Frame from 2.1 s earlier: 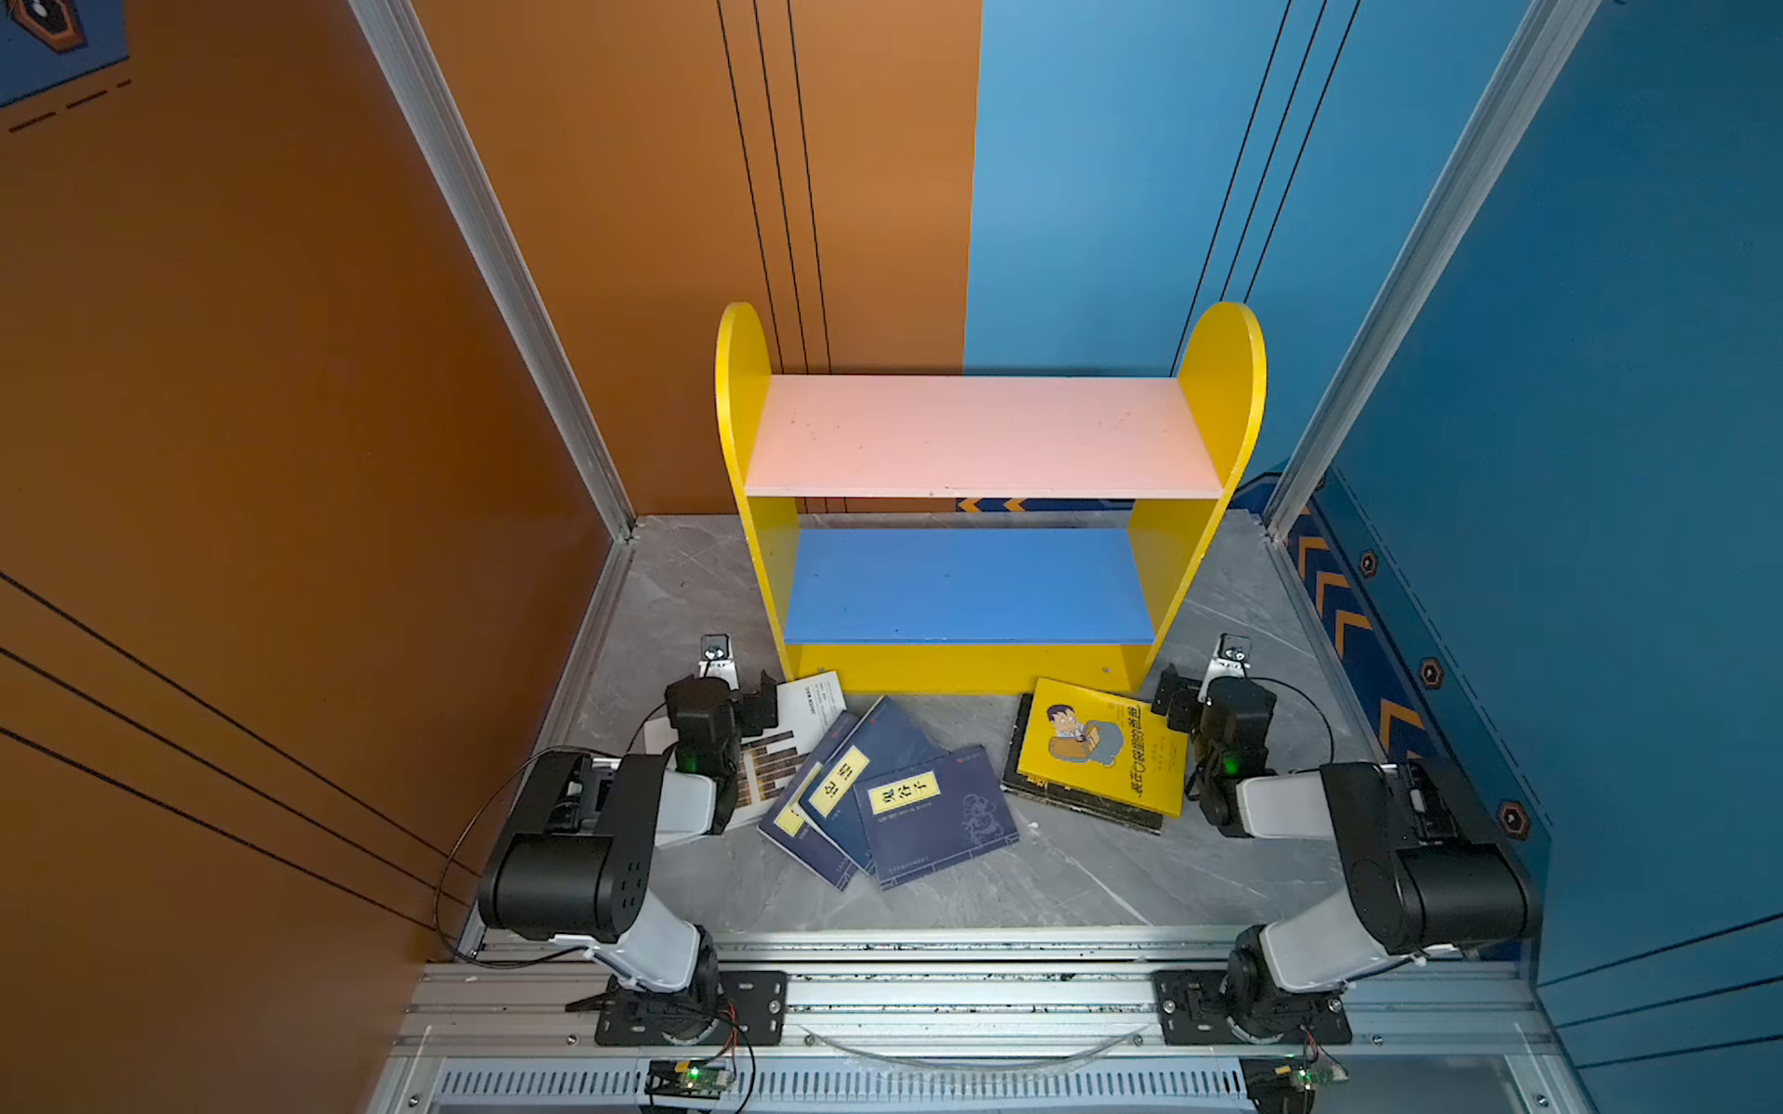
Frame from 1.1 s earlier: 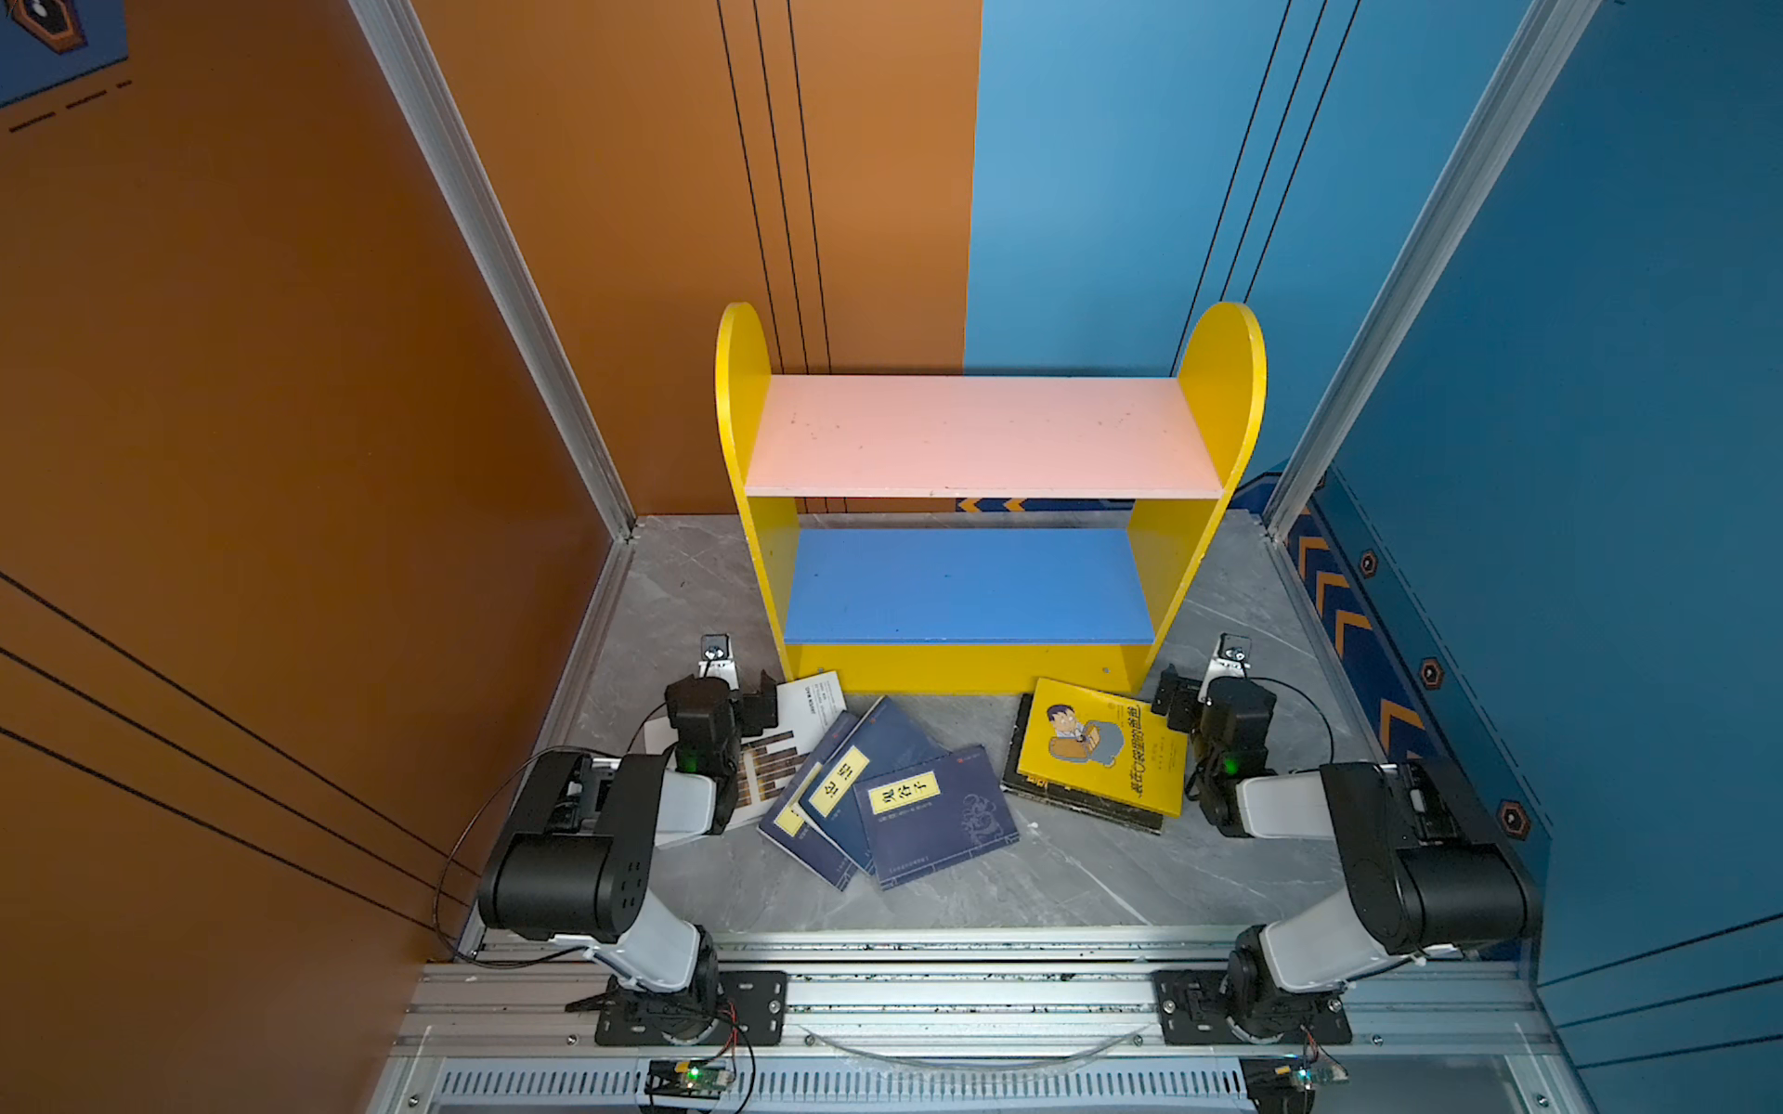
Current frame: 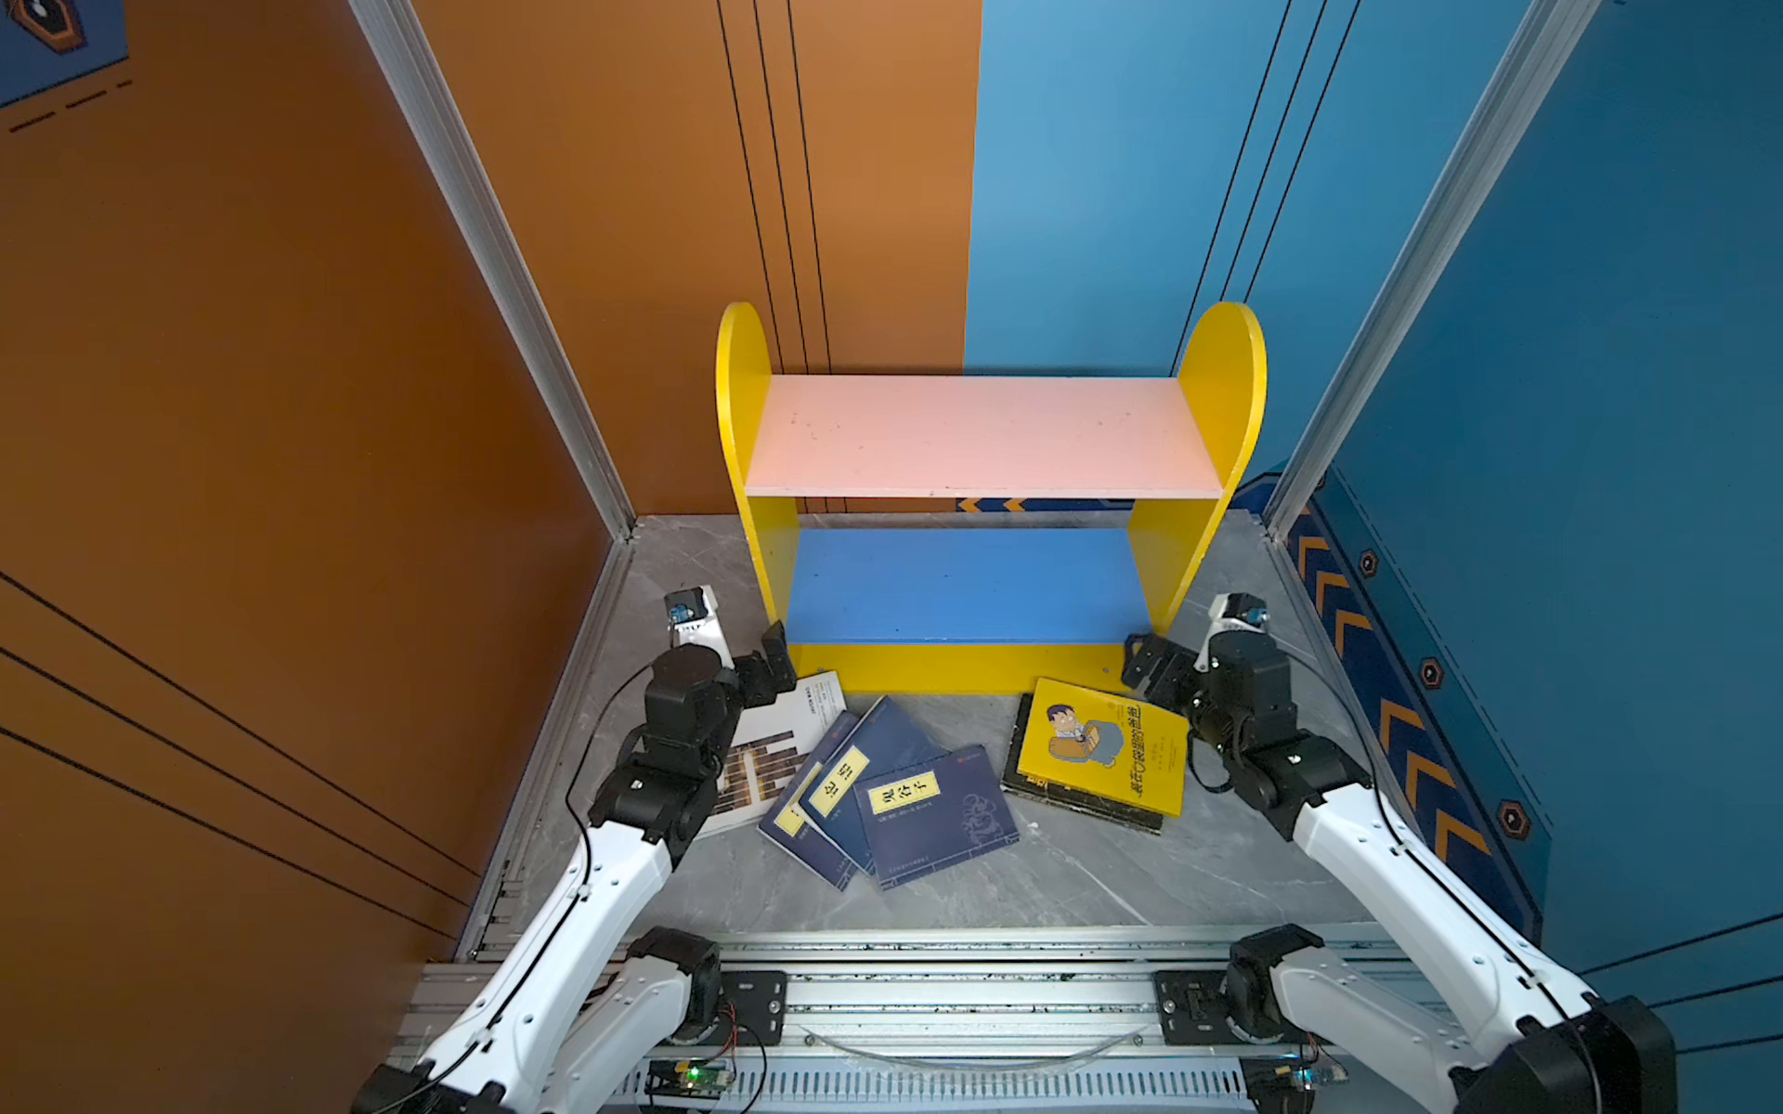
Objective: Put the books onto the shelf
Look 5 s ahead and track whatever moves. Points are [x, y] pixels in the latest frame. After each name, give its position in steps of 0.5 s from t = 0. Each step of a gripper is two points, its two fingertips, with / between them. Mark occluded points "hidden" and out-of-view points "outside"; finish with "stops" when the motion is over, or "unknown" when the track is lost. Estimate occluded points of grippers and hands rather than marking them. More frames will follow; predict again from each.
dark purple book with yellow label: [936, 816] [936, 816] [936, 816] [936, 816] [932, 816] [931, 810] [939, 805] [947, 794] [953, 763] [951, 753] [929, 773]
blue book with yellow label: [880, 785] [880, 785] [880, 785] [880, 785] [880, 785] [886, 783] [891, 783] [894, 774] [888, 747] stops
navy book with yellow label: [839, 799] [839, 799] [839, 799] [839, 799] [839, 799] [839, 797] [841, 797] [847, 785] [849, 753] stops
robot's left gripper: [707, 640]/[780, 626] [843, 748]/[902, 739] [844, 778]/[898, 765] [841, 843]/[904, 826] [858, 835]/[915, 810] [878, 819]/[917, 797] [881, 792]/[894, 785] [893, 762]/[895, 760] [915, 716]/[916, 714] [911, 709]/[912, 707] [879, 744]/[880, 742]
robot's right gripper: [1130, 640]/[1193, 667] [973, 761]/[1035, 772] [972, 746]/[1031, 767] [973, 785]/[1035, 806] [962, 788]/[1017, 810] [952, 775]/[997, 798] [962, 767]/[1004, 795] [1010, 733]/[1052, 771] [1030, 774]/[1056, 820] [991, 777]/[1008, 821] [954, 783]/[955, 797]

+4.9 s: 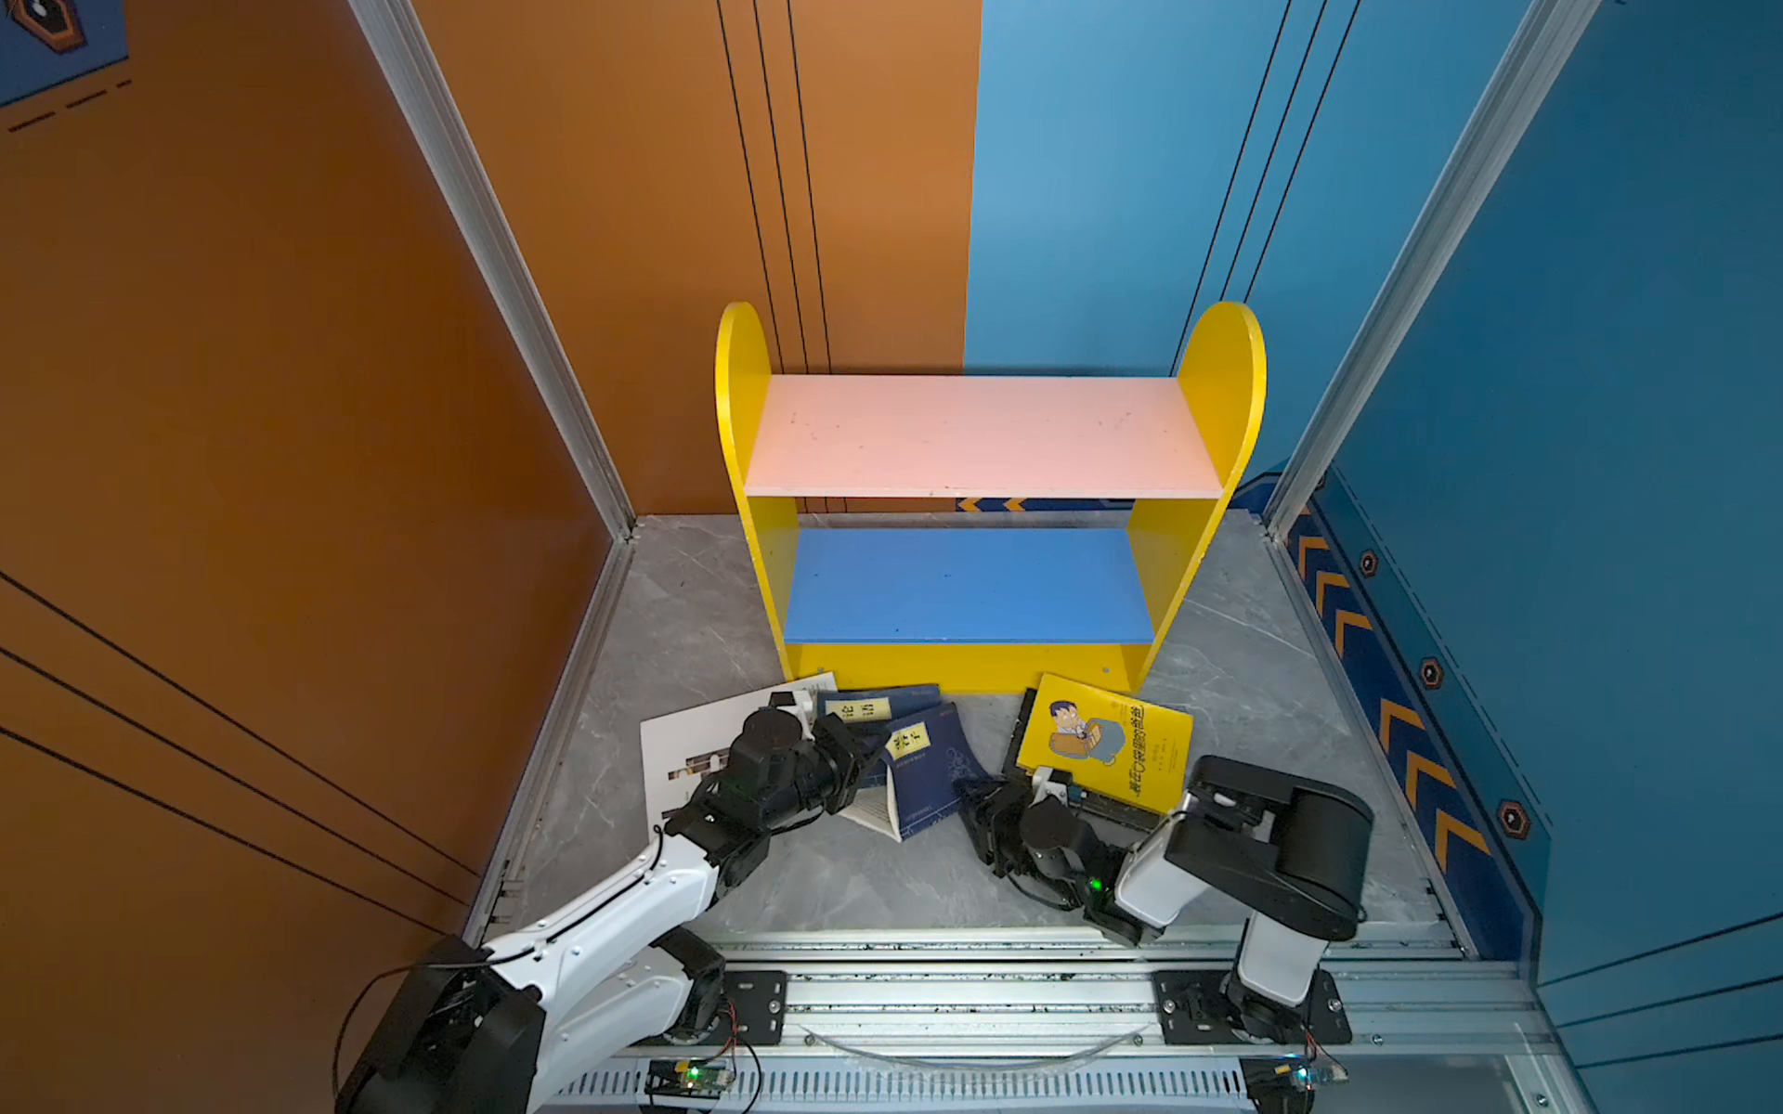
dark purple book with yellow label: [933, 769] [914, 788] [942, 760] [1061, 651] [1117, 551] [1162, 421] [1137, 398] [1117, 409] [1095, 434] [1067, 507] [1021, 609]
robot's left gripper: [886, 735]/[887, 733] [834, 773]/[845, 751] [813, 755]/[856, 717] [850, 640]/[903, 634] [879, 511]/[922, 524] [930, 503]/[952, 494] [1021, 498]/[1059, 480] [1068, 498]/[1090, 480] [1066, 490]/[1074, 484] [1032, 566]/[1035, 564] [984, 668]/[988, 667]
robot's right gripper: [958, 785]/[961, 808] [950, 787]/[950, 792] [980, 750]/[982, 754] [1103, 668]/[1106, 672] [1165, 539]/[1168, 543] [1219, 425]/[1217, 430] [1193, 408]/[1190, 414] [1165, 422]/[1164, 427] [1141, 449]/[1140, 454] [1134, 521]/[1138, 556] [1157, 653]/[1199, 687]

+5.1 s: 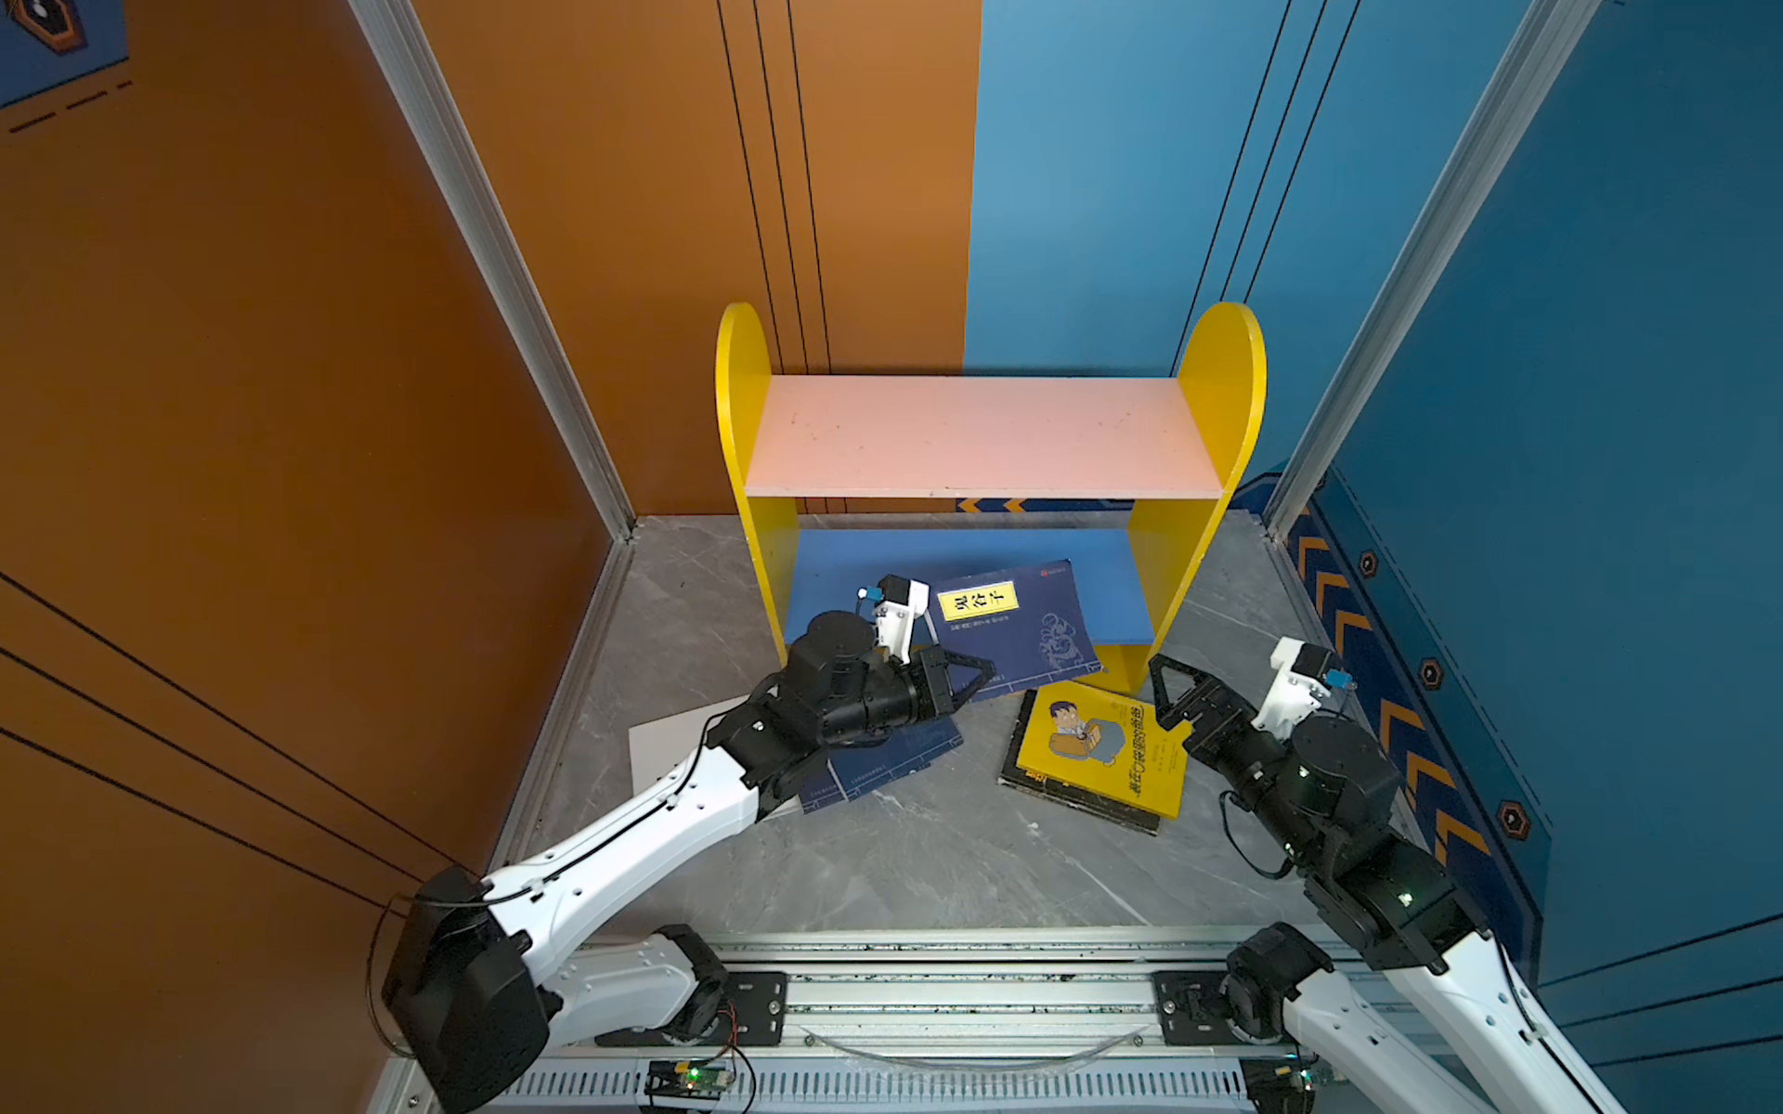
dark purple book with yellow label: [1011, 629] [1037, 590] [1064, 588] [1077, 583] stops
robot's left gripper: [987, 669]/[991, 667] [1018, 611]/[1022, 609] [1042, 609]/[1046, 607] [1053, 609]/[1056, 607] [1059, 610]/[1062, 608] [1059, 612]/[1062, 610] [1060, 611]/[1063, 609] [1060, 611]/[1063, 608] [1050, 618]/[1063, 606] [996, 606]/[1032, 579] [1002, 607]/[1039, 585]
robot's right gripper: [1152, 660]/[1198, 692] [1155, 621]/[1208, 654] [1138, 595]/[1190, 626] [1141, 595]/[1193, 625] [1134, 597]/[1185, 626] [1132, 595]/[1182, 623] [1126, 600]/[1176, 628] [1126, 599]/[1174, 627] [1127, 594]/[1170, 619] [1128, 593]/[1173, 619] [1130, 593]/[1184, 620]

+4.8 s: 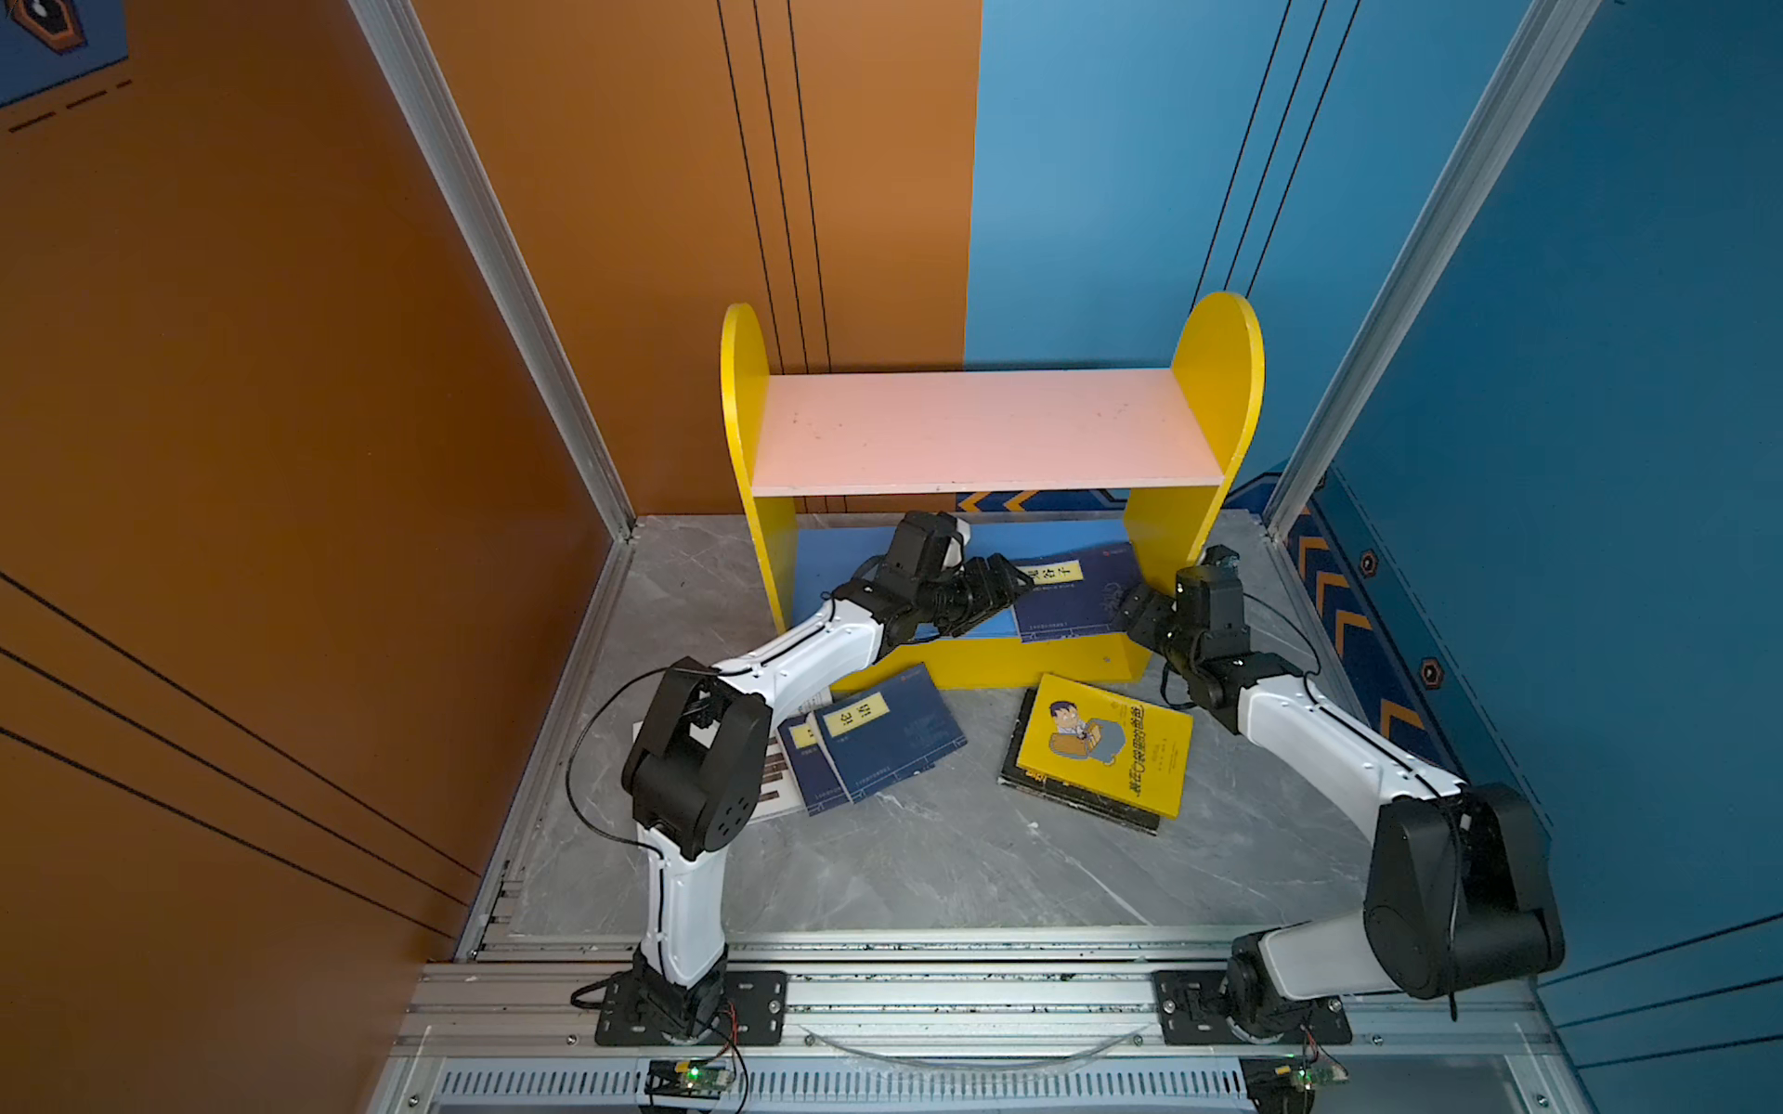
robot's left gripper: [998, 607]/[1034, 585] [1009, 602]/[1046, 581] [1013, 597]/[1048, 577] [1015, 597]/[1049, 575] [1015, 596]/[1049, 575] [1015, 591]/[1049, 569] [1015, 589]/[1050, 567] [1015, 586]/[1049, 563] [1014, 584]/[1049, 561] [967, 600]/[1007, 578] [958, 677]/[1008, 670]
robot's right gripper: [1125, 596]/[1178, 623] [1138, 605]/[1193, 631] [1125, 645]/[1179, 661] [1116, 656]/[1168, 673] [1116, 638]/[1165, 658] [1116, 637]/[1166, 658] [1114, 641]/[1163, 662] [1113, 640]/[1163, 662] [1115, 638]/[1166, 659] [1136, 656]/[1193, 678] [1155, 712]/[1206, 748]

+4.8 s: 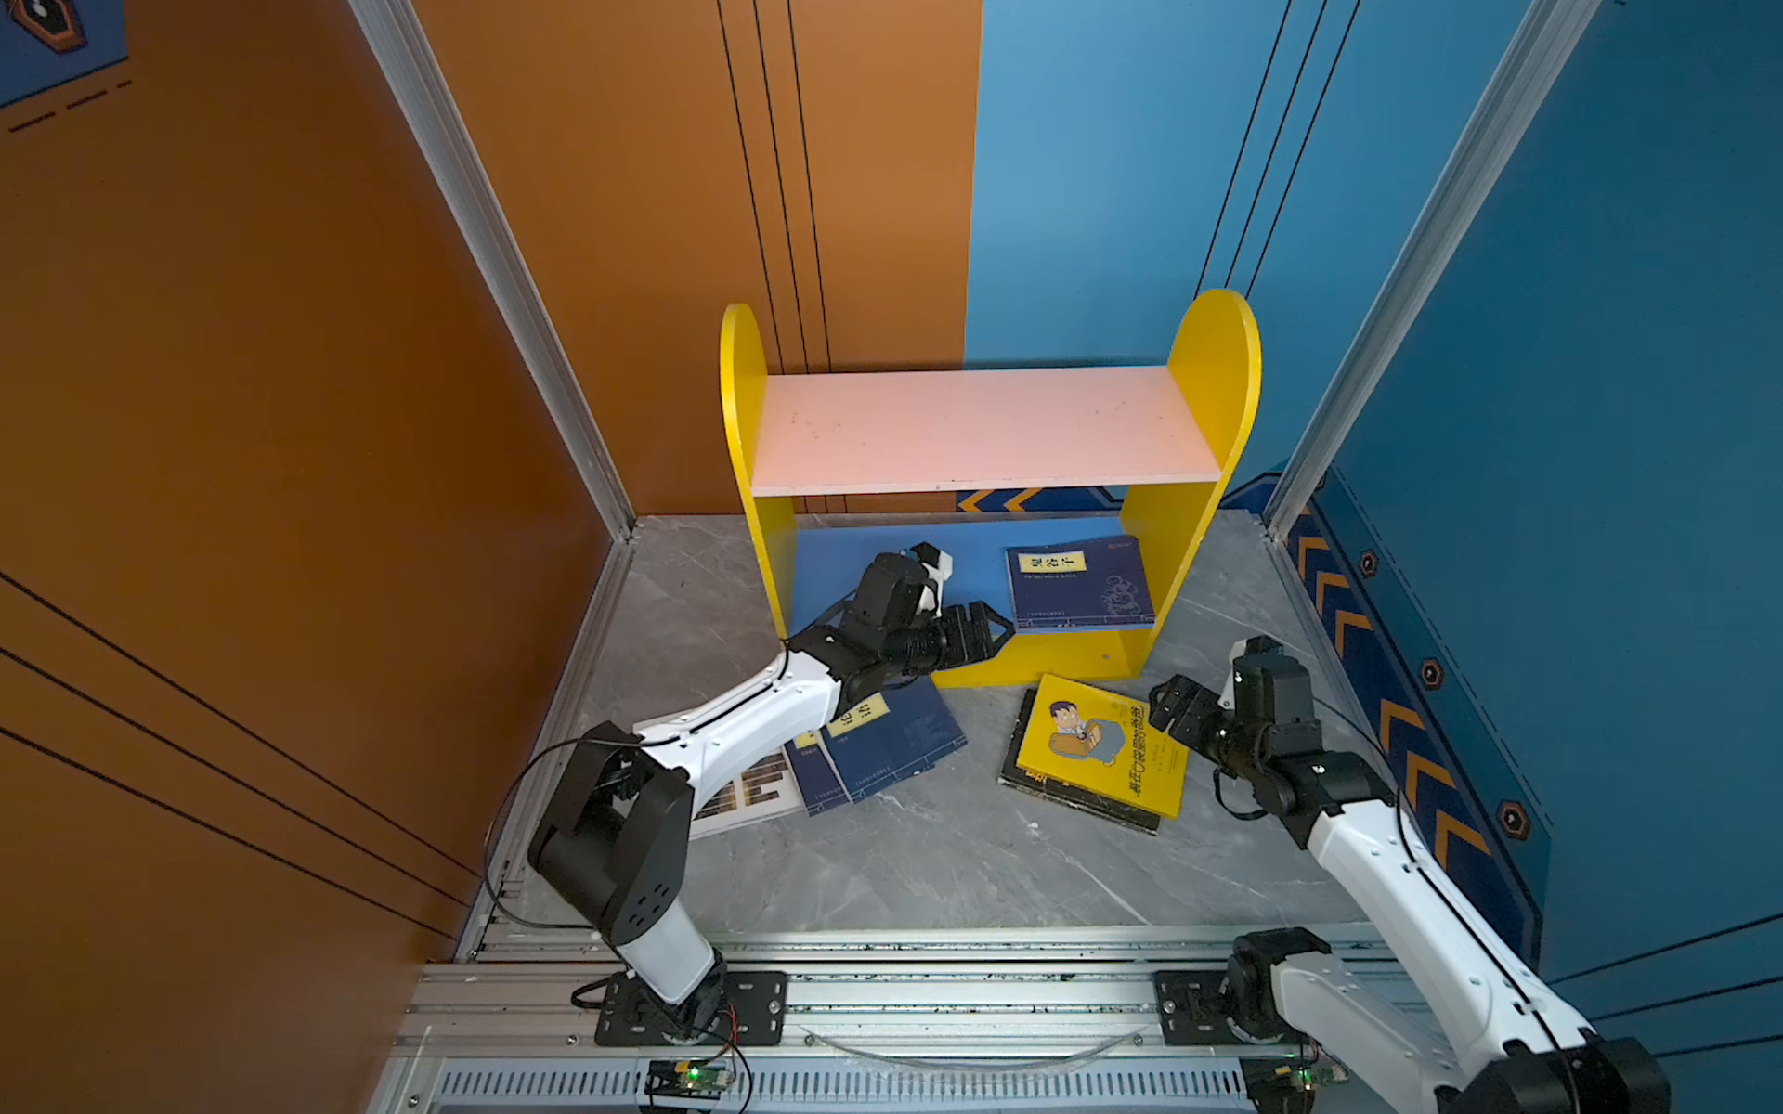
robot's left gripper: [968, 641]/[1013, 629] [872, 720]/[922, 706] [802, 745]/[847, 720] [804, 748]/[843, 723] [819, 738]/[854, 713] [836, 728]/[863, 705] [842, 710]/[867, 683] [846, 694]/[867, 659] [860, 692]/[878, 654] [868, 700]/[885, 667] [855, 726]/[865, 713]
robot's right gripper: [1152, 693]/[1207, 725] [1106, 725]/[1155, 753] [969, 702]/[1022, 716] [923, 710]/[967, 718] [920, 712]/[957, 720] [914, 710]/[949, 718] stops

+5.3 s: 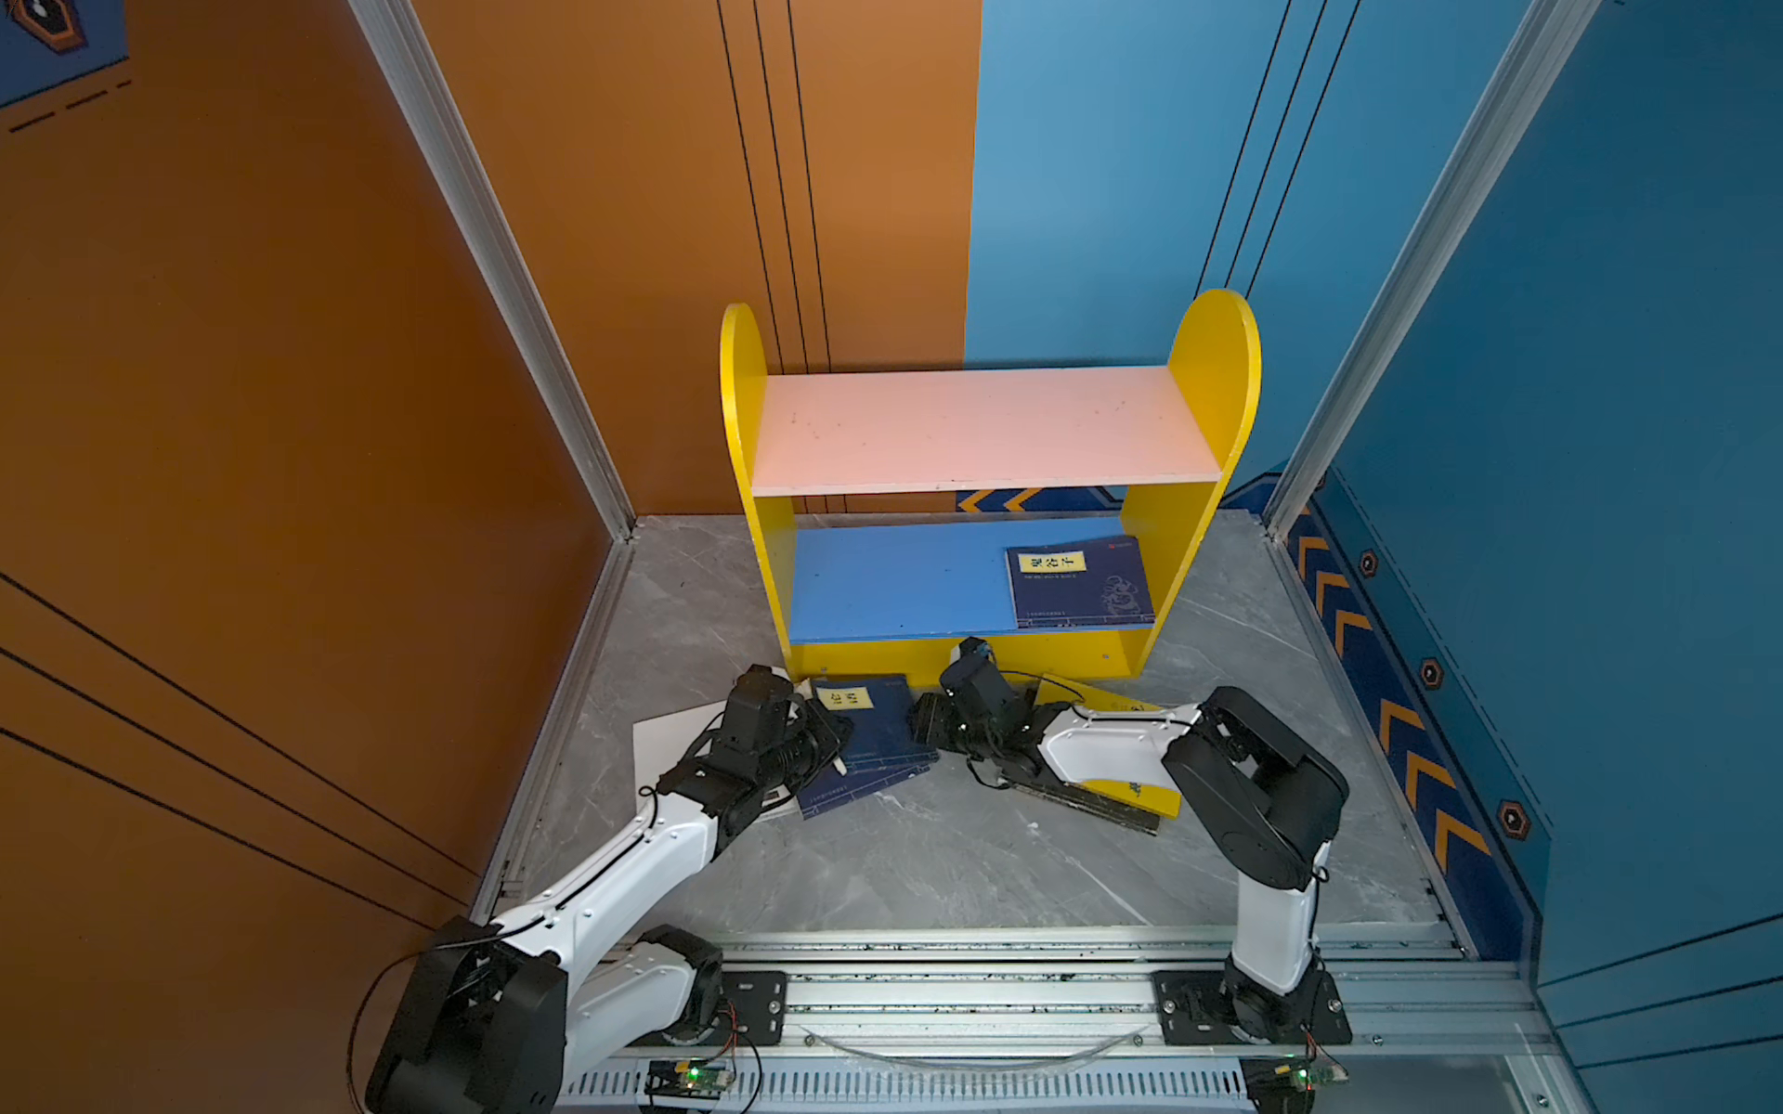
blue book with yellow label: [866, 719] [870, 682] [894, 613] [1001, 577] [1052, 562] [1075, 558] [1080, 562] stops
robot's left gripper: [848, 728]/[852, 724] [839, 693]/[843, 689] [865, 619]/[867, 616] [972, 567]/[975, 564] [1032, 559]/[1035, 556] [1048, 556]/[1051, 553] [1058, 560]/[1060, 556] stops
robot's right gripper: [908, 715]/[942, 723] [890, 672]/[936, 673] [989, 614]/[1046, 608] [1159, 584]/[1226, 605] [1172, 588]/[1234, 615] [1154, 594]/[1214, 624] [1146, 587]/[1206, 616] stops

